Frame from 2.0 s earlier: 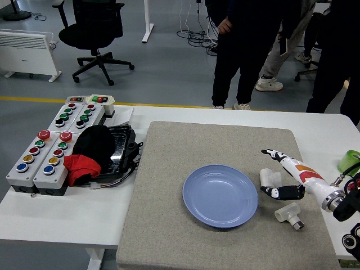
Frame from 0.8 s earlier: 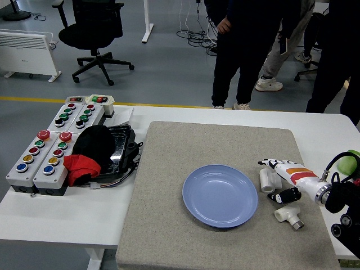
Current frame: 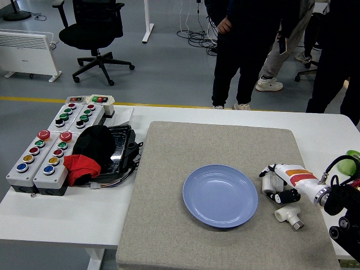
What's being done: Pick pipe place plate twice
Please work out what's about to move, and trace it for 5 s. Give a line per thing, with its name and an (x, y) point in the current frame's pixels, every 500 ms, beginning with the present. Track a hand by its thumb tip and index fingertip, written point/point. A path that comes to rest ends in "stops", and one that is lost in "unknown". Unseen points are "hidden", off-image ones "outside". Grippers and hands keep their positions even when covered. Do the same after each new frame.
white Y-shaped pipe fitting: (272, 182) (276, 175) (240, 172) (205, 187) (202, 190) (204, 188) (201, 195) stops
white and black robot hand: (267, 194)/(260, 176) (271, 187)/(262, 168) (235, 183)/(226, 162) (201, 199)/(191, 179) (201, 199)/(188, 175) (206, 194)/(192, 165) (224, 194)/(209, 166) (271, 195)/(254, 164) (291, 219)/(273, 188) (298, 229)/(279, 197) (297, 231)/(277, 201)

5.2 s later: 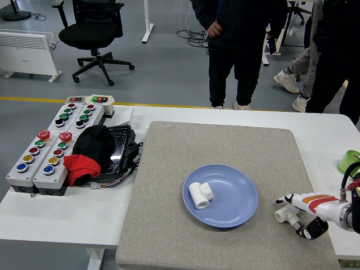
white T-shaped pipe valve with metal end: (289, 215) (290, 217) (287, 217) (285, 210) (255, 186) (232, 192) (233, 195) stops
white and black robot hand: (297, 231)/(276, 202) (299, 230)/(281, 208) (296, 230)/(278, 208) (294, 223)/(276, 201) (264, 201)/(247, 177) (241, 205)/(223, 183) (241, 206)/(224, 183) (243, 196)/(226, 170) (258, 159)/(252, 131) (305, 127)/(312, 103) (334, 135)/(325, 117)

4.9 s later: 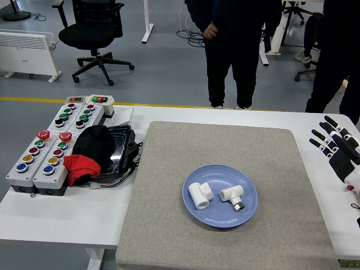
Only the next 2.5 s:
white and black robot hand: (334, 136)/(325, 117) (336, 134)/(326, 117) (338, 135)/(328, 118) (340, 134)/(329, 117) stops

